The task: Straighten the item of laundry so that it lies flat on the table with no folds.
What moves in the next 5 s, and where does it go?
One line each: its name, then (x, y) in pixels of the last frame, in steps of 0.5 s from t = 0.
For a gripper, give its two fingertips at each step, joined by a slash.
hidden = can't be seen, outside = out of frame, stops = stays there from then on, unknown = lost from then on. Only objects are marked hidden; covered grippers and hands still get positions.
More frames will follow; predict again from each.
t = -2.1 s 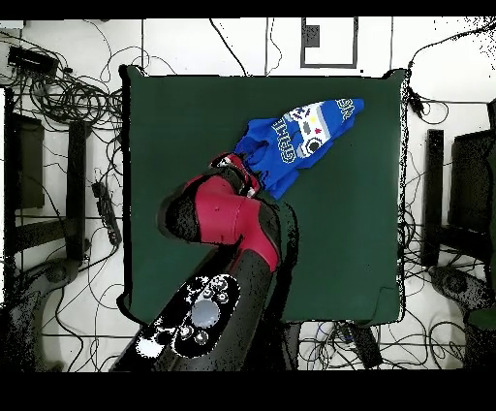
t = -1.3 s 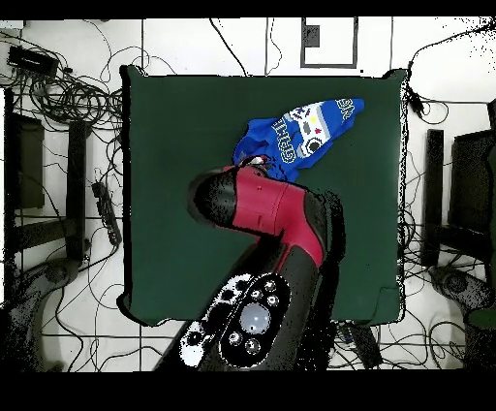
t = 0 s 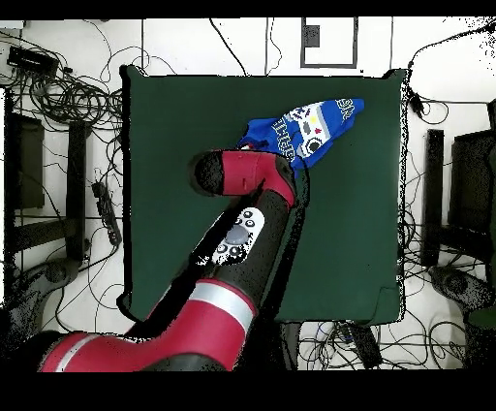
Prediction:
gripper: (266, 156)/(275, 169) (254, 162)/(263, 174) (248, 157)/(257, 168) (244, 155)/(253, 166) (241, 156)/(249, 166) (237, 155)/(246, 165) (234, 148)/(242, 158) (228, 144)/(237, 154) (222, 141)/(231, 150) (220, 136)/(229, 145) (218, 134)/(228, 142)

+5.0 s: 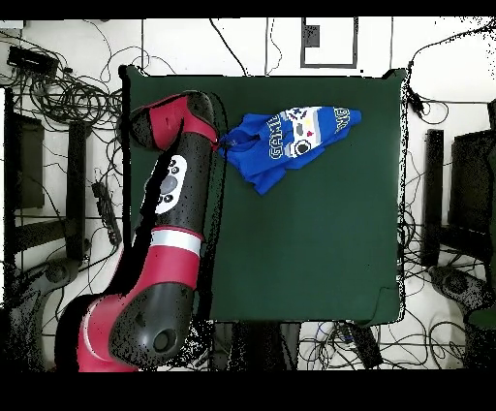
blue printed T-shirt: (284, 143) (284, 143) (284, 143) (284, 143) (284, 143) (281, 144) (276, 145) (268, 148) (231, 166) (198, 191) (185, 205)
gripper: (218, 134)/(228, 142) (219, 132)/(228, 141) (219, 132)/(228, 141) (224, 135)/(224, 135) (224, 136)/(224, 136) (214, 148)/(214, 148) (215, 153)/(215, 153) (211, 168)/(211, 168) (165, 197)/(165, 197) (122, 239)/(122, 239) (171, 258)/(171, 258)

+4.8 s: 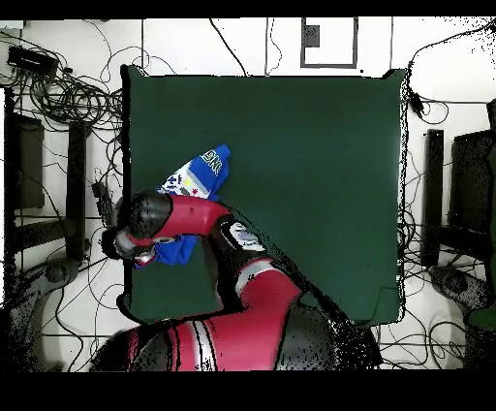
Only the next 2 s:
gripper: (138, 261)/(138, 261) (187, 237)/(187, 237) (208, 182)/(208, 182) (235, 153)/(235, 153) (246, 135)/(246, 135)

